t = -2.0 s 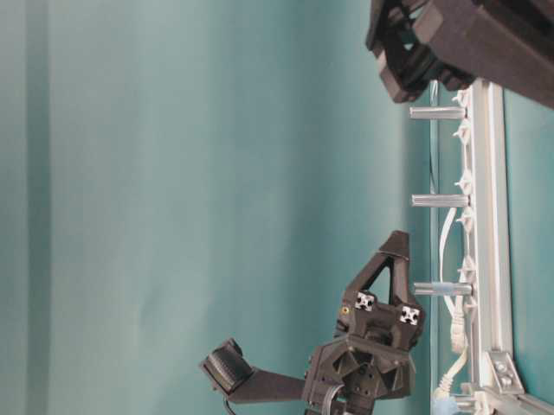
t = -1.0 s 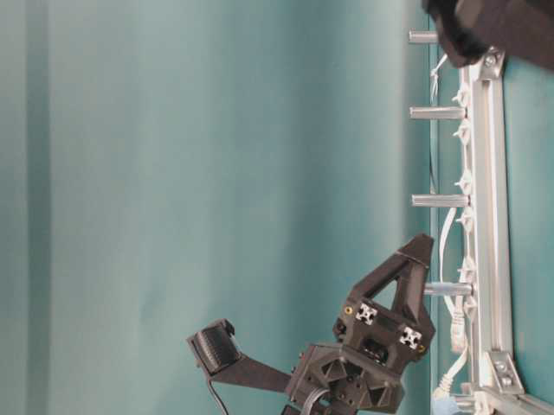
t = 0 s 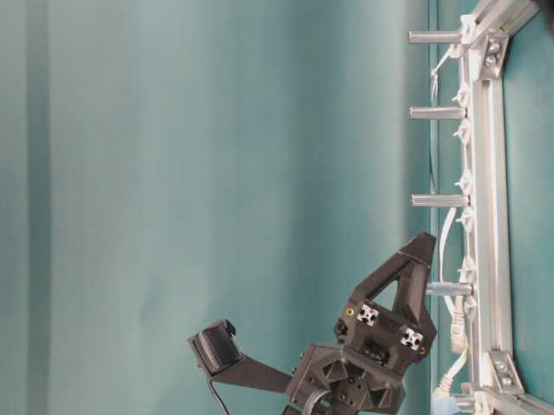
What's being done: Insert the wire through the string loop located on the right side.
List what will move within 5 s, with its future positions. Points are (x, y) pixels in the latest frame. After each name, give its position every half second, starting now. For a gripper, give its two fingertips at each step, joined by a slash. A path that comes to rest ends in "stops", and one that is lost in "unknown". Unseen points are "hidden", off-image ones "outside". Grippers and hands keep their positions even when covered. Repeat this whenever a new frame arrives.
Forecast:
left gripper: (427, 233)/(430, 234) (431, 236)/(435, 238) (431, 236)/(435, 238) (431, 236)/(435, 238) (441, 239)/(447, 241) (446, 239)/(452, 240) (444, 235)/(450, 237) (444, 234)/(449, 235) stops

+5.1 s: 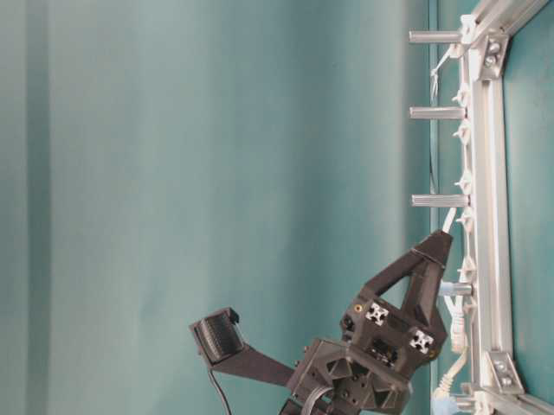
left gripper: (441, 231)/(447, 233) (441, 231)/(447, 233) (441, 231)/(447, 233) (441, 232)/(447, 233) (441, 232)/(447, 233) (442, 231)/(448, 233) (443, 230)/(449, 233) (469, 239)/(495, 235) (506, 234)/(544, 239) stops

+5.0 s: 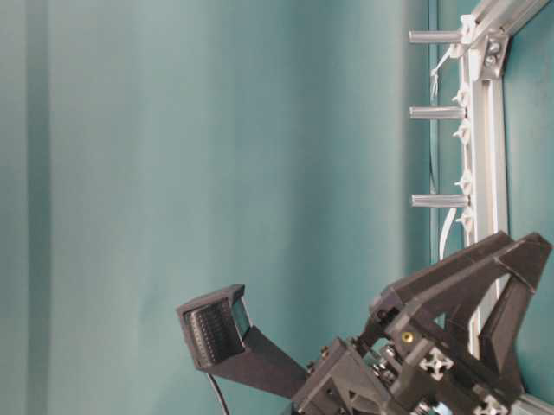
left gripper: (506, 234)/(544, 239) (506, 234)/(544, 239) (516, 230)/(547, 235) (533, 225)/(550, 229) (549, 219)/(552, 223) outside outside outside outside outside outside

